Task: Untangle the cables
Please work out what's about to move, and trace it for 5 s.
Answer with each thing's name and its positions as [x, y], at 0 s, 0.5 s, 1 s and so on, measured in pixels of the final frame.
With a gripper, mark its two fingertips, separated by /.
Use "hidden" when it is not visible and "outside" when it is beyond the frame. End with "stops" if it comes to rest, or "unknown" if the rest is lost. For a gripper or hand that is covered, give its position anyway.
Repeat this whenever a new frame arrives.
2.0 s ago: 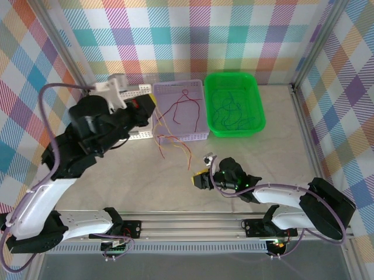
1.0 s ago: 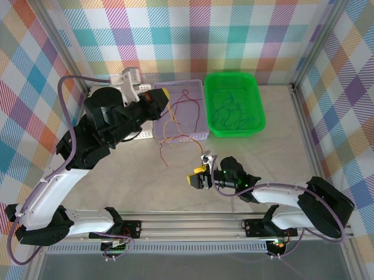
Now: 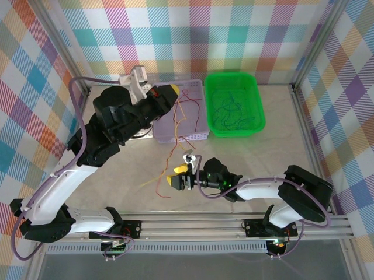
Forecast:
yellow cable: [179, 120] [185, 121] [187, 121] [189, 121] [189, 121] [165, 116] [141, 110] [130, 110] [133, 116] [131, 115] [130, 114]
yellow cable: [168, 161] [165, 150] [171, 150] [177, 150] [183, 151] [195, 159] [207, 167] [212, 173] [211, 175] [210, 175] [208, 174]
red cable: [171, 160] [167, 152] [172, 151] [178, 149] [183, 149] [196, 160] [209, 171] [214, 174] [214, 175] [212, 176] [210, 176]
robot's left gripper: [178, 89]/[178, 89] [184, 90]/[184, 90] [187, 91]/[187, 91] [189, 92]/[189, 92] [188, 90]/[188, 90] [145, 70]/[145, 70] [133, 71]/[133, 71] [128, 69]/[128, 69] [129, 92]/[130, 92] [120, 97]/[139, 87] [144, 127]/[163, 119]
robot's right gripper: [168, 176]/[175, 169] [165, 176]/[172, 169] [163, 178]/[170, 171] [162, 177]/[169, 170] [164, 173]/[164, 173] [187, 184]/[187, 184] [194, 180]/[194, 180] [203, 185]/[203, 185] [202, 187]/[202, 187] [200, 188]/[200, 188] [198, 187]/[198, 187]

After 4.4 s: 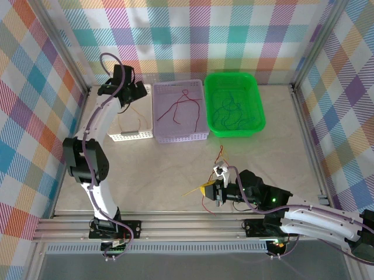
yellow cable: [211, 175] [208, 175] [206, 174] [204, 173] [202, 171] [197, 168] [193, 166] [195, 170] [203, 174] [199, 172] [200, 170]
red cable: [213, 176] [211, 176] [209, 176] [207, 176] [205, 177] [203, 179] [201, 180] [204, 184] [209, 185] [207, 181] [206, 181]
robot's left gripper: [120, 99]/[139, 91] [134, 113]/[153, 102] [163, 160]/[175, 156] [184, 180]/[193, 182] [188, 183]/[194, 186] [192, 187]/[194, 188] [191, 185]/[191, 185] [146, 128]/[146, 128] [159, 125]/[165, 126] [189, 169]/[198, 176] [191, 177]/[201, 185]
robot's right gripper: [201, 188]/[201, 188] [198, 188]/[198, 188] [197, 187]/[197, 187] [194, 187]/[194, 187] [193, 187]/[193, 187] [192, 188]/[192, 188] [192, 188]/[192, 188] [199, 197]/[199, 197] [203, 196]/[203, 196] [198, 191]/[198, 191] [197, 190]/[197, 190]

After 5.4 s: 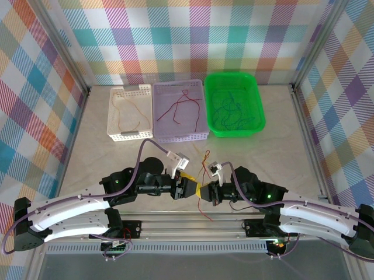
yellow cable: [200, 168] [198, 167] [182, 166] [150, 133] [118, 101] [117, 101] [121, 105] [124, 99] [128, 104] [131, 112] [130, 113]
red cable: [205, 181] [204, 182] [200, 188] [210, 187] [221, 187] [218, 175] [213, 159] [206, 151] [203, 149] [190, 138] [186, 125]
robot's left gripper: [194, 181]/[200, 185] [197, 185]/[198, 186] [182, 174]/[182, 174] [149, 149]/[149, 149] [118, 110]/[118, 110] [104, 80]/[105, 80] [117, 84]/[117, 84] [116, 78]/[116, 78] [115, 69]/[115, 69] [126, 97]/[126, 97] [131, 110]/[132, 110]
robot's right gripper: [196, 191]/[196, 191] [196, 191]/[196, 191] [198, 193]/[198, 193] [208, 193]/[208, 193] [221, 197]/[221, 197] [217, 187]/[217, 187] [212, 168]/[212, 168] [207, 161]/[207, 161] [204, 161]/[204, 161] [198, 153]/[198, 153] [183, 122]/[183, 122]

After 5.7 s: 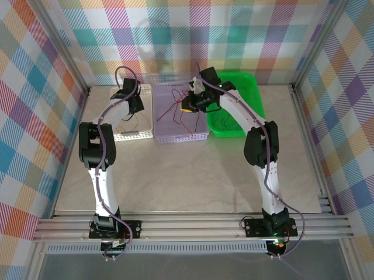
yellow cable: [129, 113] [128, 113] [127, 113] [127, 112] [128, 110] [129, 107] [129, 105] stops
robot's left gripper: [132, 108]/[132, 108] [129, 115]/[132, 114] [124, 110]/[136, 105] [119, 99]/[136, 91] [117, 103]/[136, 94] [116, 113]/[133, 101] [109, 123]/[127, 111] [102, 143]/[122, 134] [104, 146]/[124, 138] [115, 144]/[134, 141] [114, 140]/[134, 137]
robot's right gripper: [181, 109]/[181, 109] [183, 112]/[183, 112] [183, 112]/[183, 112] [183, 112]/[187, 113] [181, 96]/[189, 97] [177, 101]/[187, 101] [189, 106]/[204, 102] [243, 124]/[265, 124] [248, 136]/[268, 137] stops

